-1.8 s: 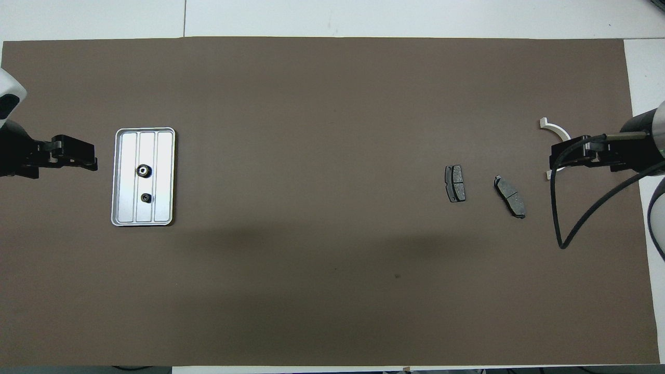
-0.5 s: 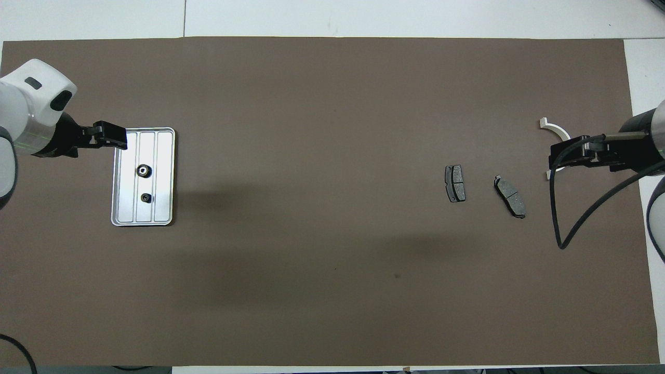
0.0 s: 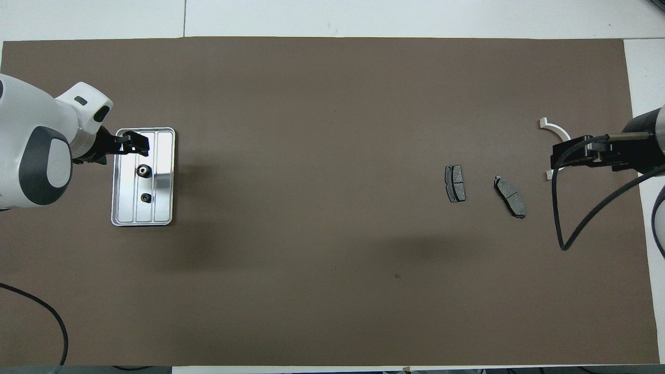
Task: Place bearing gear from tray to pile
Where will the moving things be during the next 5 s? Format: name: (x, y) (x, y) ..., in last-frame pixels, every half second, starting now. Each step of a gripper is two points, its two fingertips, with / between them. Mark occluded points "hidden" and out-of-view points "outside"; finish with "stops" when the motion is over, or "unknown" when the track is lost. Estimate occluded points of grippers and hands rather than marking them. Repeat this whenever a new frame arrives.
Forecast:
large black bearing gear: (143, 170) (143, 170) (143, 170) (143, 170) (145, 166) (214, 161) hidden (288, 179) stops
robot's left gripper: (142, 150)/(104, 158) (151, 166)/(118, 174) (150, 168)/(125, 174) (152, 167)/(129, 172) (150, 167)/(137, 170) (206, 144)/(193, 150) (293, 171)/(281, 177) (293, 172)/(275, 181) (214, 167)/(176, 178) (151, 182)/(119, 186) (154, 190)/(131, 193)
robot's right gripper: (613, 164)/(555, 162) (614, 164)/(556, 163) (613, 168)/(554, 168) (609, 171)/(550, 172) (600, 173)/(541, 175) (602, 173)/(543, 175) (600, 175)/(542, 177) (579, 180)/(522, 183) (486, 190)/(435, 186) (391, 196)/(350, 183) (341, 192)/(305, 178)

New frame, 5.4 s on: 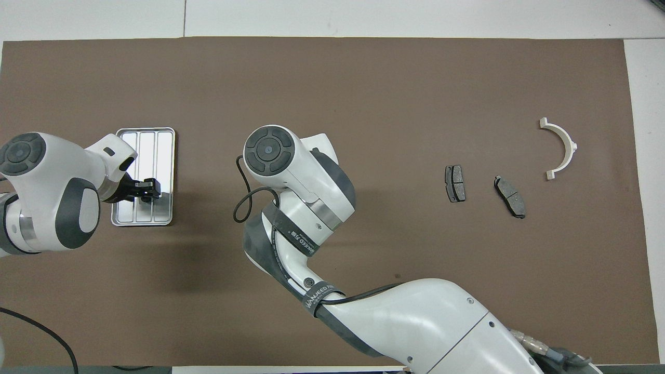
small black bearing gear: (146, 197) (146, 197) (140, 194) (129, 188) (128, 187) (140, 183) hidden hidden (301, 186) stops
robot's left gripper: (154, 192)/(131, 195) (151, 196)/(138, 198) (145, 192)/(135, 193) (137, 184)/(128, 186) (137, 184)/(127, 186) (137, 181)/(127, 183) (229, 167)/(220, 171) (307, 182)/(299, 186) (297, 172)/(277, 183) (124, 155)/(79, 172) (99, 168)/(50, 182)
robot's right gripper: (318, 186)/(283, 173) (304, 191)/(272, 179) (306, 185)/(276, 174) (303, 182)/(280, 172) (296, 179)/(284, 174) (323, 162)/(310, 157) (465, 115)/(447, 115) (507, 107)/(492, 109) (489, 122)/(475, 123) (482, 122)/(470, 124) (486, 124)/(458, 127)

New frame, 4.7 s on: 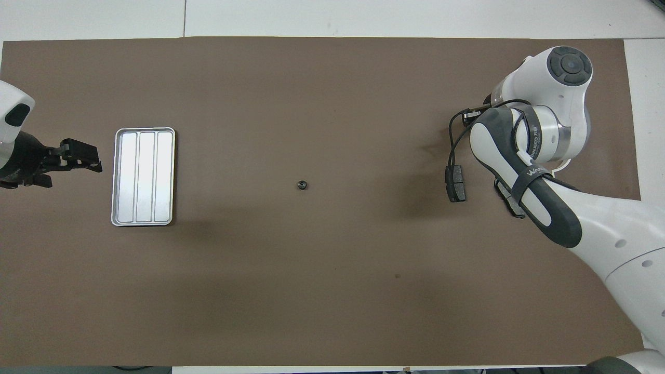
robot's left gripper: (95, 165)/(48, 180) (90, 170)/(40, 183) (102, 171)/(51, 182) (104, 173)/(53, 183) (107, 173)/(56, 182) (122, 173)/(72, 181) stops
robot's right gripper: (482, 122)/(469, 124) (474, 128)/(436, 128) (360, 174)/(321, 163) (320, 188)/(285, 176) (315, 186)/(281, 174) (317, 185)/(286, 174) (312, 184)/(294, 178) (309, 181)/(301, 178) (369, 139)/(360, 138) (435, 115)/(426, 116) (444, 124)/(435, 125)

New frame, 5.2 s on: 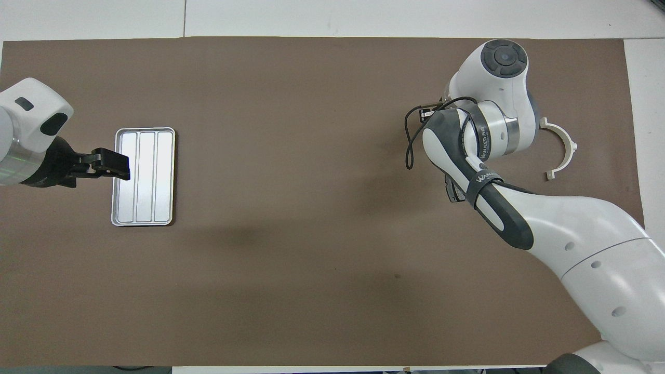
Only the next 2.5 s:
robot's right gripper: (443, 124)/(434, 125) (460, 118)/(426, 121) (479, 112)/(444, 115) (507, 101)/(467, 107) (571, 136)/(520, 139) (612, 172)/(555, 173)

